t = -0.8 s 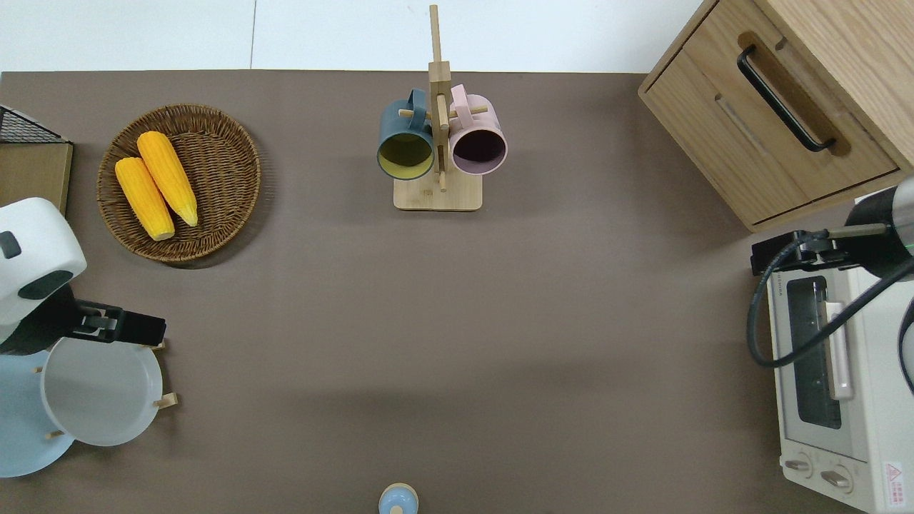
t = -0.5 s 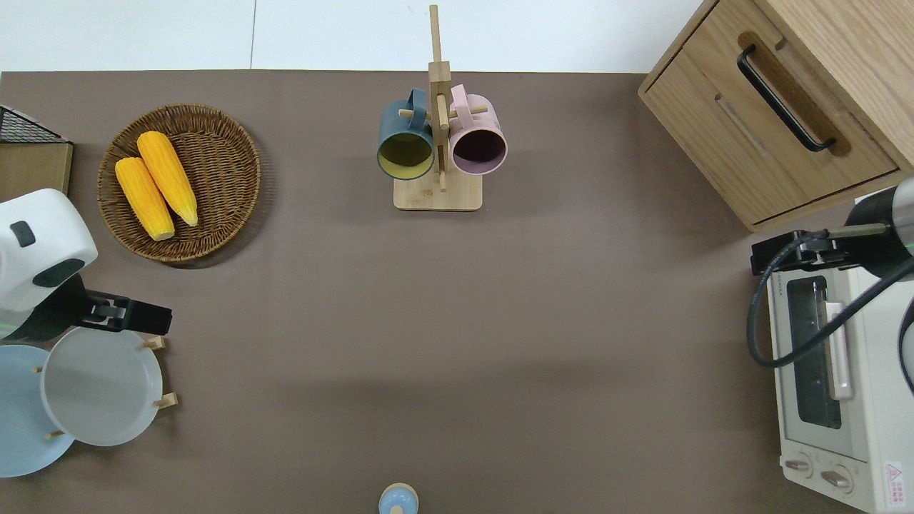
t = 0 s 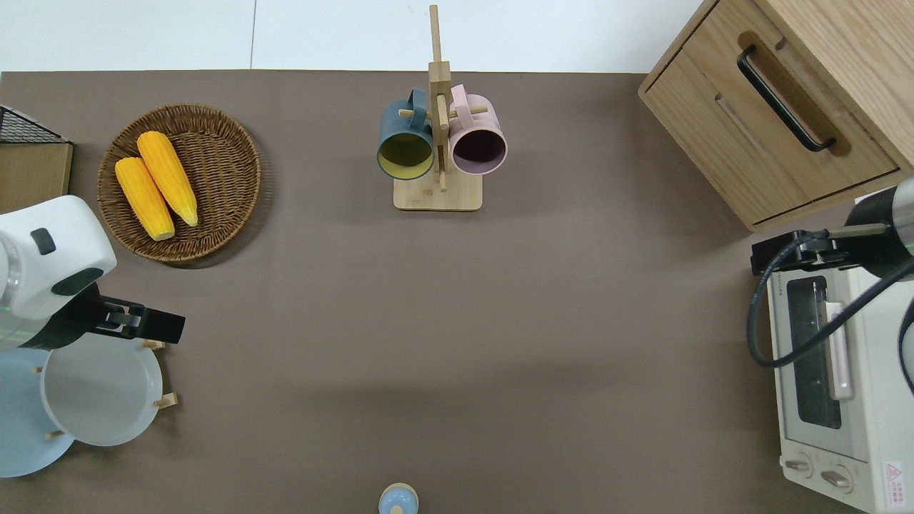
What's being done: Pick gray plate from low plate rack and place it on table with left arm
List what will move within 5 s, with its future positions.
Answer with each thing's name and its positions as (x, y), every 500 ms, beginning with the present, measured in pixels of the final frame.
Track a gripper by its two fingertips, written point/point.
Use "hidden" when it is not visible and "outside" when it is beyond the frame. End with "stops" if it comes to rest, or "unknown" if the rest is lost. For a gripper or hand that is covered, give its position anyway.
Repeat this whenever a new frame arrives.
gray plate: (101, 384) (101, 384) (101, 384) (101, 384) (101, 384) (101, 384) (101, 384) (101, 385) (93, 386) (70, 388) (69, 390)
robot's left gripper: (175, 334)/(100, 321) (119, 337)/(40, 321) (42, 349)/outside (50, 358)/outside (72, 363)/(7, 349) (87, 372)/(26, 360) (95, 376)/(37, 365) (77, 374)/(67, 371) (79, 374)/(71, 372) (59, 375)/(51, 373) (17, 370)/(9, 369)

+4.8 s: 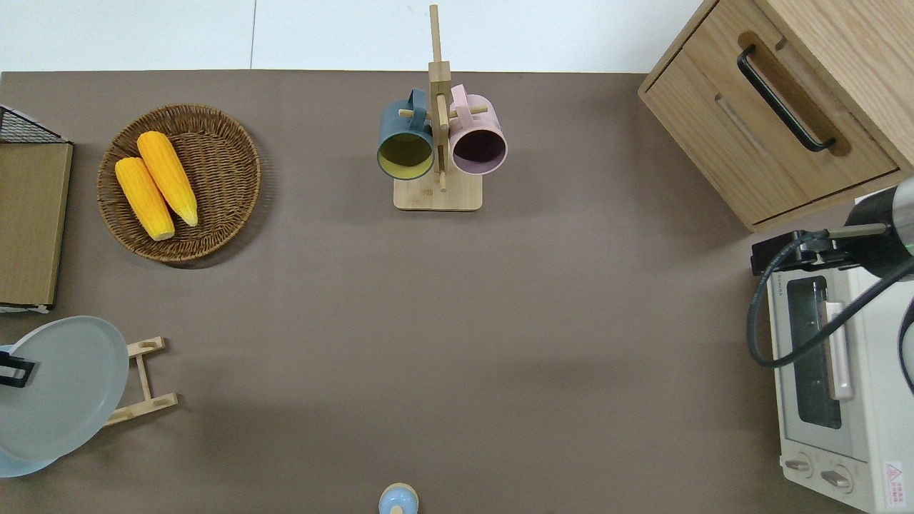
gray plate: (57, 390) (86, 389) (115, 389) (164, 386) (227, 383) (266, 376) (282, 375) (284, 374) (293, 374) (305, 374) (306, 374)
robot's left gripper: (26, 371)/(19, 370) (33, 374)/(25, 373) (104, 373)/(97, 373) (156, 373)/(151, 373) (213, 366)/(208, 366) (239, 366)/(234, 366) (260, 364)/(255, 365) (258, 362)/(253, 362) (273, 362)/(232, 361) (240, 336)/(189, 329) (172, 301)/(105, 295)

